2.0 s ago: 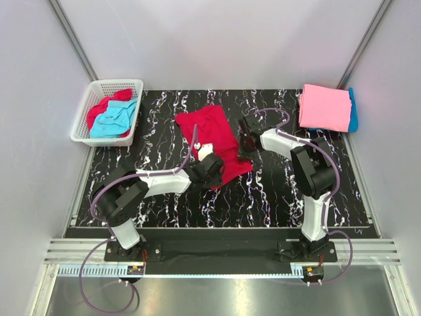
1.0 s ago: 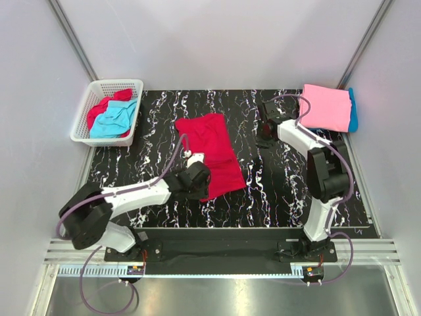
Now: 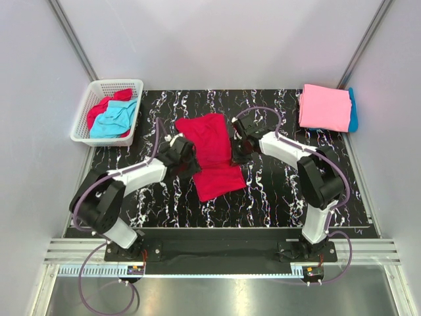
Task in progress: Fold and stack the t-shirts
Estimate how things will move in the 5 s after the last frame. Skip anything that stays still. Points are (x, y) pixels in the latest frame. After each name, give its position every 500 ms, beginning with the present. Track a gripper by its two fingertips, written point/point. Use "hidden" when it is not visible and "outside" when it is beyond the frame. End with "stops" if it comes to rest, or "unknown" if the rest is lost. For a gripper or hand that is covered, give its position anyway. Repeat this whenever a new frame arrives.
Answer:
left gripper: (197, 174)/(201, 170) (199, 166)/(204, 162) (196, 164)/(201, 160) (195, 157)/(200, 153) (196, 164)/(201, 159) (197, 183)/(202, 178) (199, 201)/(204, 197) (203, 197)/(209, 192) (197, 198)/(200, 195) (194, 198)/(197, 196) (193, 199)/(195, 196)
right gripper: (232, 163)/(237, 165) (229, 166)/(234, 166) (224, 155)/(229, 156) (221, 146)/(226, 146) (224, 140)/(229, 141) (235, 156)/(240, 158) (245, 173)/(251, 176) (240, 175)/(246, 177) (240, 176)/(245, 178) (238, 179)/(243, 181) (235, 184)/(241, 185)

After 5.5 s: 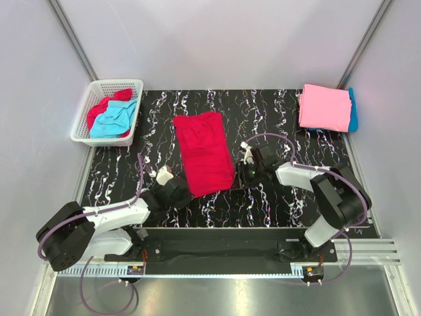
red t-shirt: (204, 153) (205, 156) (207, 159) (209, 163) (211, 164) (212, 166) (213, 165) (213, 159) (213, 155) (214, 154) (214, 151)
left gripper: (191, 199)/(193, 196) (188, 200)/(191, 197) (185, 200)/(188, 197) (183, 201)/(185, 198) (182, 200)/(184, 197) (183, 199)/(185, 195) (184, 193)/(186, 190) (190, 183)/(193, 179) (197, 169)/(201, 165) (204, 143)/(207, 140) (200, 138)/(204, 134)
right gripper: (233, 188)/(239, 188) (231, 191)/(237, 191) (230, 194)/(236, 195) (230, 198)/(235, 199) (231, 199)/(236, 200) (233, 199)/(237, 201) (234, 194)/(238, 196) (234, 177)/(239, 179) (236, 158)/(240, 161) (237, 140)/(241, 142) (235, 127)/(240, 129)

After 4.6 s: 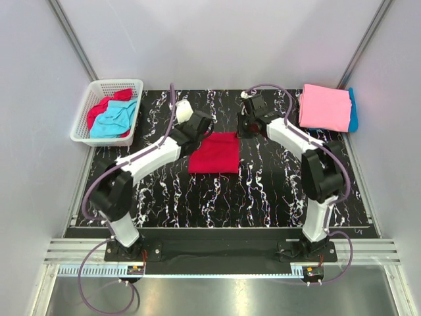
red t-shirt: (214, 153) (214, 151) (214, 151) (214, 151) (213, 154) (210, 157) (202, 160) (201, 160) (201, 160) (199, 161) (196, 163)
left gripper: (205, 138)/(209, 135) (199, 138)/(203, 134) (202, 149)/(208, 145) (205, 160)/(213, 156) (201, 167)/(209, 163) (196, 170)/(204, 166) (187, 171)/(195, 166) (177, 176)/(182, 168) (178, 175)/(184, 165) (177, 173)/(183, 164) (176, 172)/(182, 163)
right gripper: (237, 136)/(241, 138) (235, 124)/(240, 126) (231, 141)/(237, 143) (228, 158)/(234, 160) (228, 167)/(234, 168) (234, 171)/(240, 174) (247, 177)/(253, 179) (237, 144)/(247, 148) (227, 140)/(235, 149) (220, 148)/(227, 153) (212, 156)/(220, 158)

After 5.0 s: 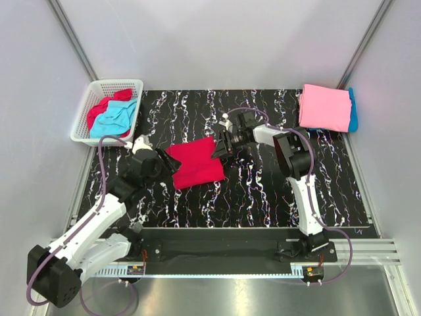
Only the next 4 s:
red t-shirt: (195, 163) (196, 163) (218, 134) (258, 117) (305, 110) (327, 105) (329, 109) stops
right gripper: (212, 157)/(219, 158) (214, 158)/(219, 159) (233, 128)/(237, 129) (271, 110)/(275, 110) (317, 103)/(321, 105) (334, 95)/(339, 96) (334, 101)/(340, 102) (325, 102)/(335, 104) (295, 92)/(305, 93)

